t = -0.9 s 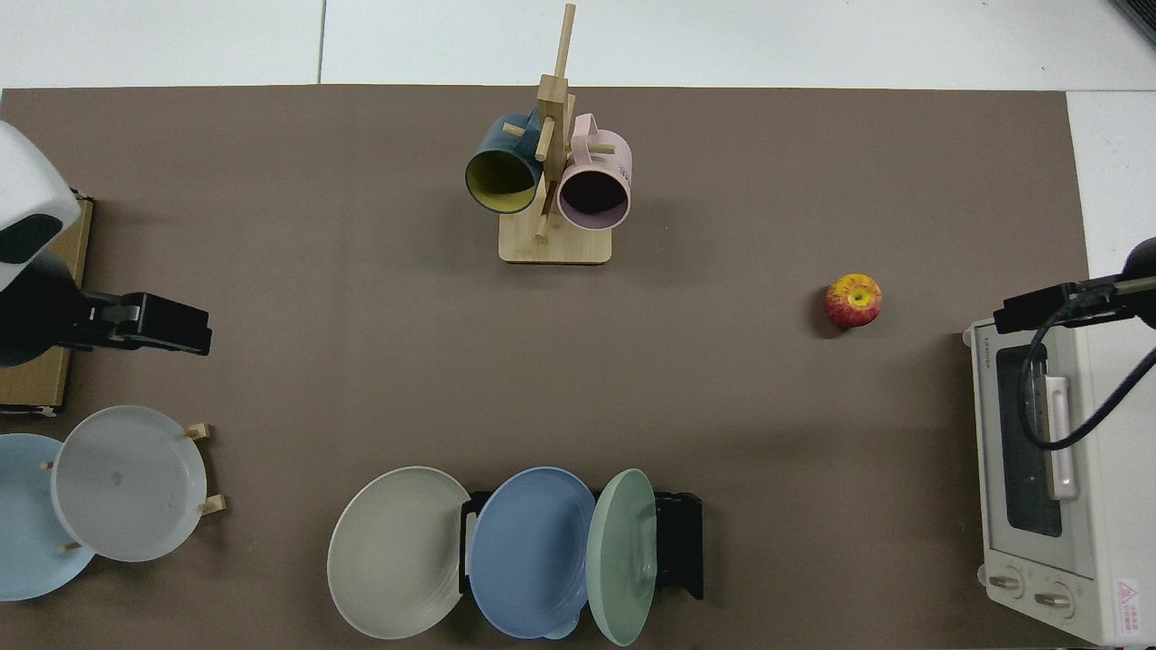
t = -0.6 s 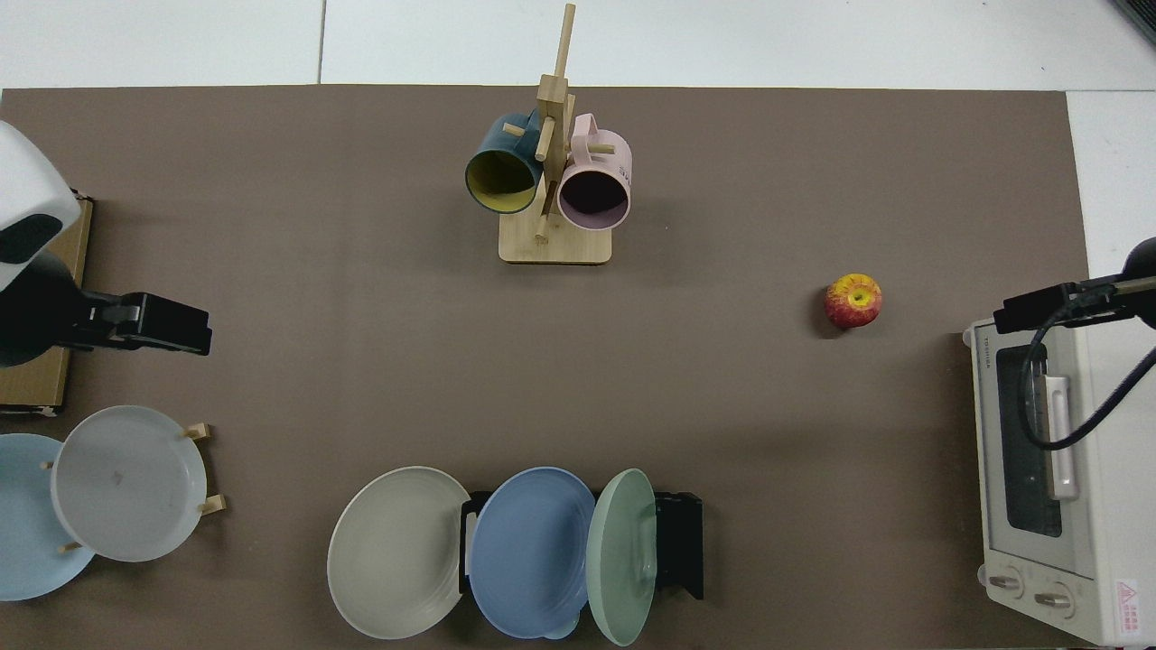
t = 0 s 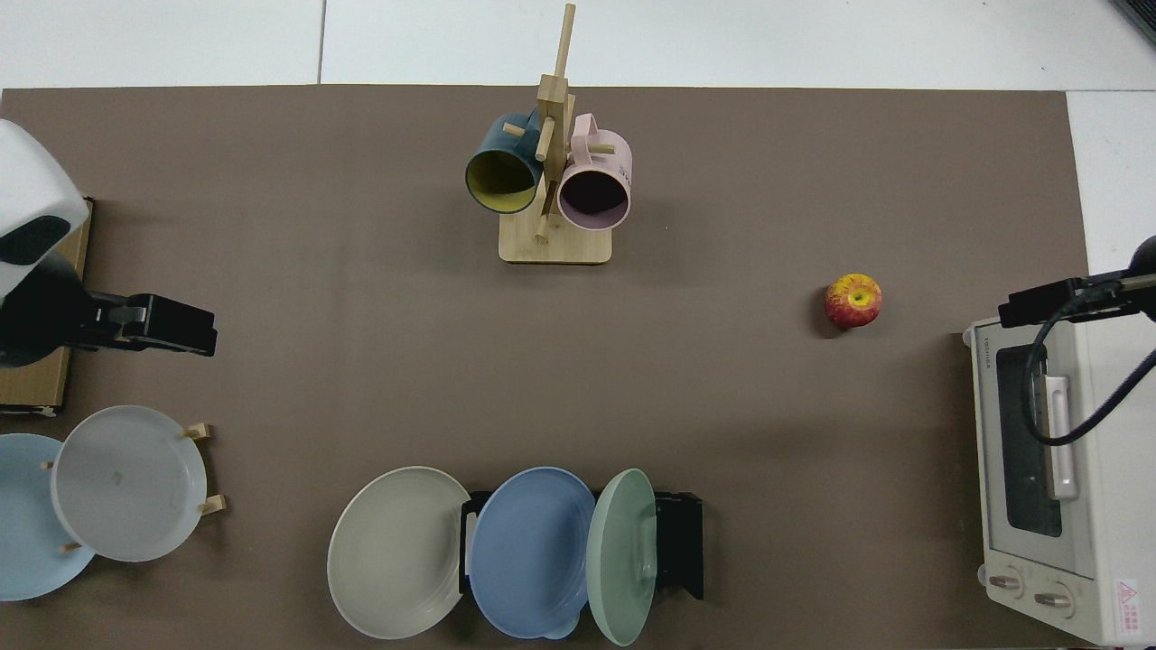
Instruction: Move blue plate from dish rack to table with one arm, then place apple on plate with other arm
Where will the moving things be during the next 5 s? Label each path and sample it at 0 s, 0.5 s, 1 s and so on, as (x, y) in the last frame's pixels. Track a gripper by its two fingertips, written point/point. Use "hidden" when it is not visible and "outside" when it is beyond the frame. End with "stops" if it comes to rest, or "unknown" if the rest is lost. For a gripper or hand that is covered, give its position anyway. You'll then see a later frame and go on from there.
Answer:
blue plate: (535, 552) (535, 552) (535, 552) (535, 552) (536, 552) (530, 550) (461, 473) (470, 392) (504, 371) (532, 366) (557, 366)
red and yellow apple: (853, 300) (853, 300) (853, 300) (853, 300) (856, 294) (869, 275) (903, 265) (909, 261) (882, 259) (845, 264) (828, 268)
robot's left gripper: (205, 343)/(95, 341) (248, 383)/(143, 382) (434, 469)/(352, 458) (498, 524)/(427, 513) (513, 548)/(470, 541) (493, 544)/(483, 543) (400, 478)/(389, 477) (415, 389)/(407, 389) (452, 375)/(446, 377) (488, 370)/(481, 371) (512, 370)/(505, 370)
robot's right gripper: (1096, 308)/(1008, 318) (966, 287)/(891, 299) (901, 295)/(838, 304) (886, 297)/(826, 305) (876, 294)/(830, 300) (882, 269)/(835, 276) (920, 263)/(868, 270) (930, 256)/(876, 264) (897, 255)/(845, 263) (864, 261)/(812, 267) (842, 266)/(790, 269)

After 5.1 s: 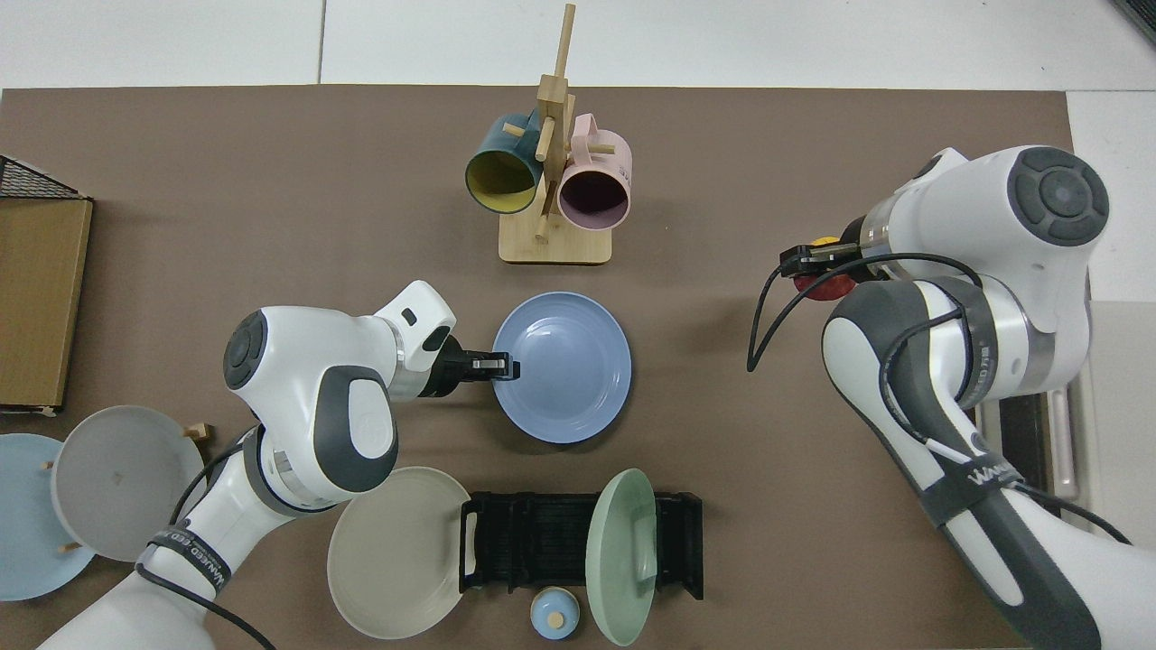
red and yellow apple: (825, 269) (805, 283) (686, 330) (580, 372) hidden hidden (574, 376) stops
robot's left gripper: (516, 369)/(508, 370) (538, 351)/(489, 357) (452, 333)/(381, 332) (347, 346)/(256, 342) (272, 337)/(168, 335) (244, 331)/(137, 332) (240, 330)/(132, 331) (220, 326)/(111, 331) stops
robot's right gripper: (844, 267)/(791, 271) (824, 283)/(771, 283) (709, 330)/(657, 326) (605, 367)/(555, 363) (594, 366)/(546, 363) (599, 374)/(552, 370) (610, 368)/(547, 360) (741, 307)/(668, 297) (987, 321)/(899, 324) (1104, 333)/(1013, 343) (1099, 337)/(1007, 347)

